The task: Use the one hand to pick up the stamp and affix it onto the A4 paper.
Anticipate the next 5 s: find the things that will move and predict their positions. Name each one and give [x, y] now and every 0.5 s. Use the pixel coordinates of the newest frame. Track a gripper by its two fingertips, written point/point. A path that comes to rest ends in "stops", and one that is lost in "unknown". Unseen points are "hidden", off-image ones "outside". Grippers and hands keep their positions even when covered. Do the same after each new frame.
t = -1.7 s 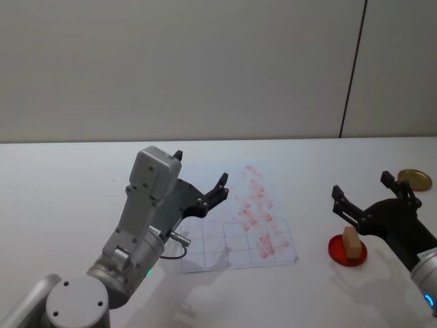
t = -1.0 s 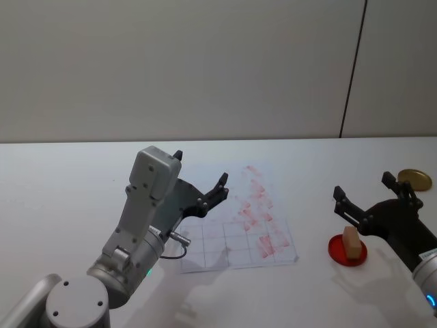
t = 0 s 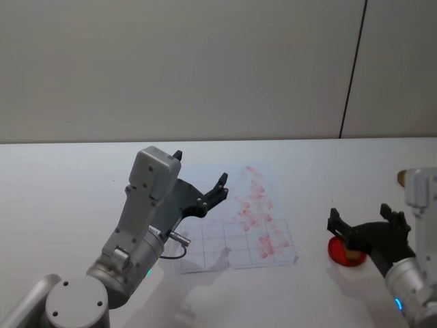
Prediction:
wooden block stamp: [352, 243] [350, 243] [350, 242] [350, 242] [353, 244] [354, 247] [348, 236] [335, 213] [316, 212] [296, 212] [283, 212]
round red ink pad: [348, 250] [346, 250] [346, 250] [347, 249] [348, 250] [348, 251] [343, 249] [337, 245] stops
robot's right gripper: [331, 212]/[377, 207] [327, 223]/[371, 220] [335, 234]/[361, 233] [341, 236]/[351, 235] [345, 239]/[356, 239] [346, 244]/[356, 245] [340, 240]/[350, 241] [326, 197]/[337, 197] [305, 183]/[315, 182] [285, 198]/[294, 196] [272, 208]/[280, 206]

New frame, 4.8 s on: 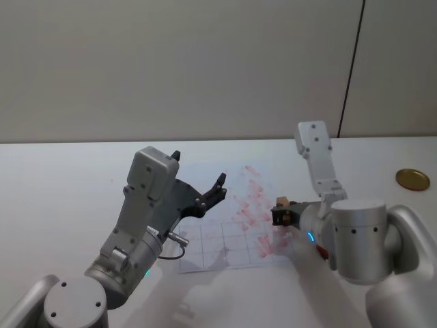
wooden block stamp: [284, 211] [282, 213] [280, 216] [279, 218] [283, 193] [287, 167] [294, 151] [312, 173] [336, 197] [349, 215] [344, 224]
robot's right gripper: [278, 205]/[287, 204] [267, 209]/[276, 207] [269, 216]/[278, 214] [272, 223]/[280, 222] [273, 218]/[281, 216] [275, 175]/[284, 173] [283, 145]/[293, 144] [304, 171]/[314, 170] [331, 204]/[342, 202] [343, 213]/[353, 210] [337, 224]/[346, 221]

